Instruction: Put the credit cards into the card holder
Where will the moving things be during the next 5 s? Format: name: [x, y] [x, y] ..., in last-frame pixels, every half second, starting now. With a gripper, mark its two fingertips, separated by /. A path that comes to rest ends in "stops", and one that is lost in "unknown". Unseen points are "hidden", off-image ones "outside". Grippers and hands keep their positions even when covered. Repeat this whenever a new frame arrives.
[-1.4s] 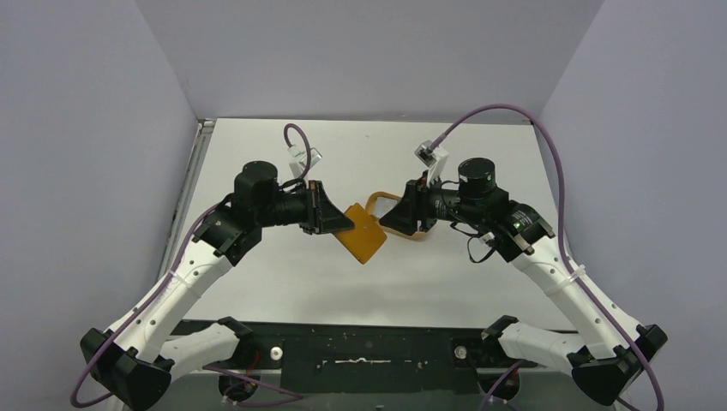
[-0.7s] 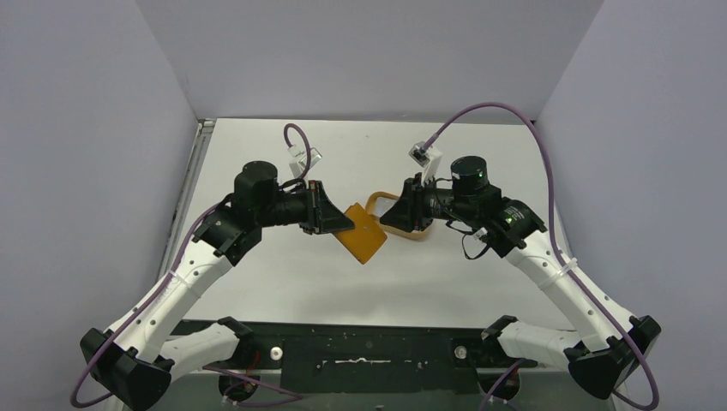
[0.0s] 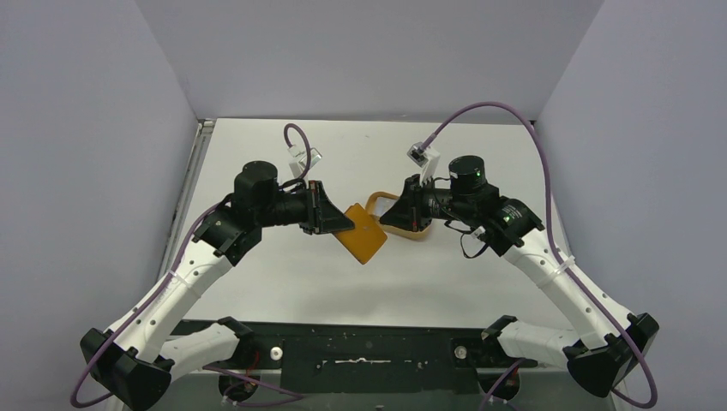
robot's left gripper: [353, 223]/[354, 223] [356, 220]/[357, 220] [357, 222]/[358, 223] [358, 223]/[359, 223] [358, 222]/[359, 222] [359, 222]/[360, 222] [361, 224]/[362, 224] [361, 223]/[362, 223] [359, 224]/[360, 224] [356, 222]/[357, 223] [348, 240]/[348, 241]
robot's right gripper: [381, 219]/[381, 219] [378, 218]/[378, 218] [375, 225]/[375, 225] [372, 226]/[372, 226] [370, 225]/[370, 225] [369, 226]/[369, 226] [369, 228]/[369, 228] [368, 228]/[368, 228] [363, 231]/[367, 228] [369, 241]/[388, 222] [384, 237]/[400, 222]

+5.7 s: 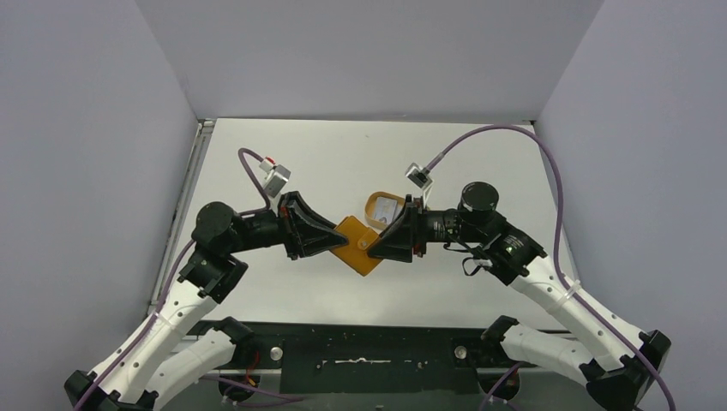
orange card holder: [358, 245] [365, 228] [368, 217] [365, 215] [362, 215] [348, 226] [335, 262] [359, 268] stops
robot's left gripper: [348, 235]/[348, 237] [344, 220]/[347, 238] [355, 214]/[354, 220] [359, 215]/[358, 217] [364, 215]/[364, 215] [337, 219]/[337, 219] [334, 264]/[335, 264] [358, 268]/[359, 268] stops
robot's right gripper: [368, 251]/[369, 245] [368, 243]/[369, 241] [371, 233]/[373, 231] [370, 226]/[371, 225] [369, 225]/[371, 223] [393, 239]/[409, 228] [394, 251]/[415, 245] [380, 251]/[386, 250] [372, 260]/[372, 260] stops

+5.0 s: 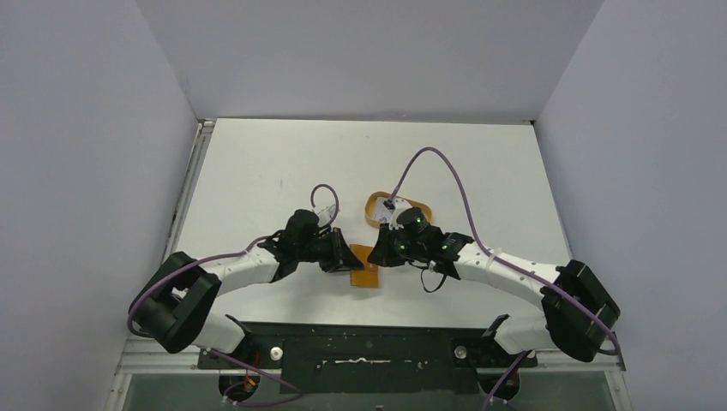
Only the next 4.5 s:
orange card holder: [363, 266] [362, 266] [338, 251] [320, 227] [324, 221] [332, 198] [328, 195] stops
robot's left gripper: [363, 266]/[363, 266] [361, 266]/[362, 266] [345, 255]/[346, 255] [319, 217]/[319, 217] [322, 227]/[323, 227] [332, 195]/[332, 194] [323, 190]/[326, 188] [302, 199]/[323, 188] [266, 200]/[298, 191] [277, 214]/[311, 209]
robot's right gripper: [369, 259]/[369, 259] [367, 263]/[367, 263] [384, 253]/[387, 252] [417, 250]/[438, 247] [417, 255]/[437, 252] [415, 258]/[434, 256] [415, 257]/[435, 255] [417, 256]/[438, 254] [429, 253]/[453, 252] [460, 213]/[496, 225]

